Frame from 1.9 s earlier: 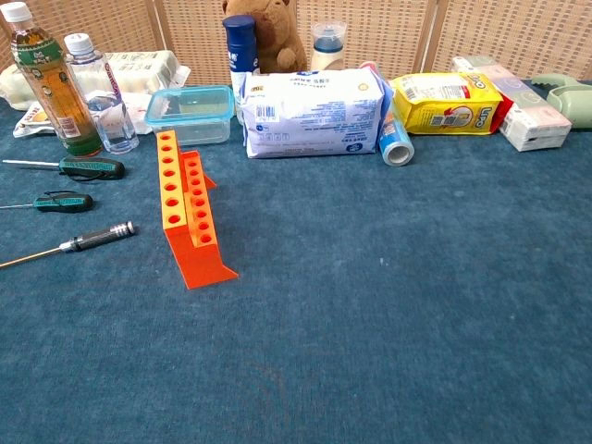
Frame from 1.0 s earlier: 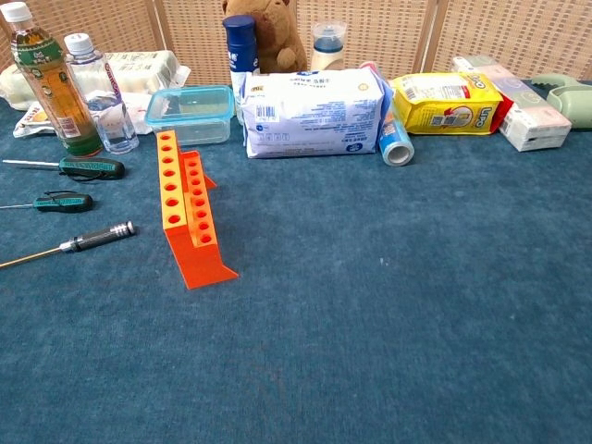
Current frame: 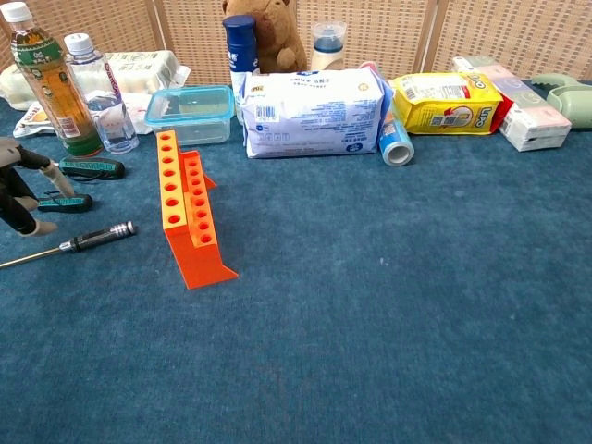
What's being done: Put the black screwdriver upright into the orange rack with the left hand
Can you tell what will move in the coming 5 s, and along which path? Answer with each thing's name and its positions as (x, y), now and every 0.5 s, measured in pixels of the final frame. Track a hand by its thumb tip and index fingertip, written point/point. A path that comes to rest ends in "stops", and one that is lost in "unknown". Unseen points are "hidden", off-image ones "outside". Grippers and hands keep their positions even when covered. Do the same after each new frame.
left robot hand: (56, 227)/(72, 195) (76, 236)/(91, 206) (93, 241)/(106, 213) (105, 247)/(118, 221) (109, 245)/(124, 226) (112, 245)/(127, 229) (112, 244)/(126, 230) (111, 244)/(125, 232) (111, 244)/(125, 232) (112, 245)/(126, 232) (103, 233)/(118, 217)

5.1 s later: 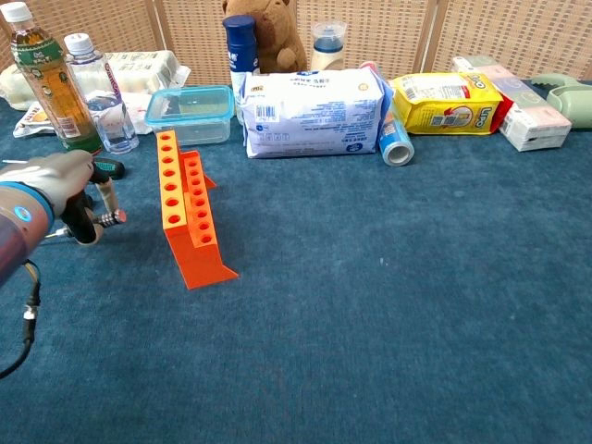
black screwdriver: (71, 230) (63, 196) (55, 143) (47, 106) (52, 69) (68, 48) (85, 50) (104, 58) (112, 64) (118, 71) (124, 80)
left robot hand: (100, 228)/(115, 212) (71, 186)/(87, 163) (9, 110)/(33, 95) (0, 70)/(17, 47) (0, 31)/(14, 8) (13, 5)/(34, 0) (34, 1)/(57, 0) (55, 10)/(77, 0) (67, 19)/(88, 6) (75, 26)/(95, 13) (83, 37)/(101, 24)

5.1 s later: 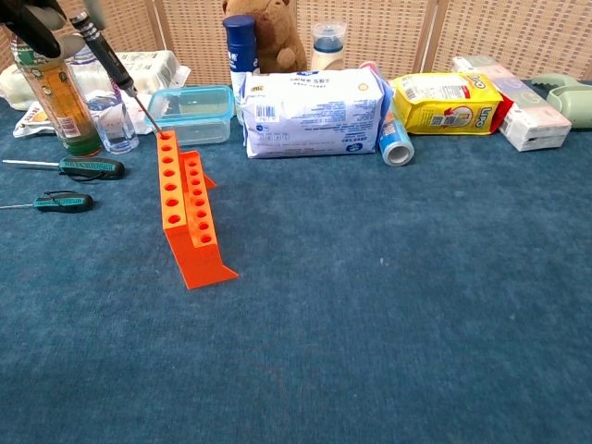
black screwdriver: (125, 82) (142, 99) (148, 107) (149, 119) (143, 127) (158, 129) (161, 130) (161, 130) (161, 130) (164, 131) (168, 133)
left robot hand: (84, 40)/(102, 27) (105, 57)/(121, 47) (114, 66)/(132, 56) (117, 80)/(135, 69) (115, 87)/(132, 78) (117, 92)/(140, 58) (112, 88)/(139, 23) (77, 120)/(113, 52) (78, 139)/(119, 71) (92, 136)/(133, 66) (65, 111)/(86, 62)

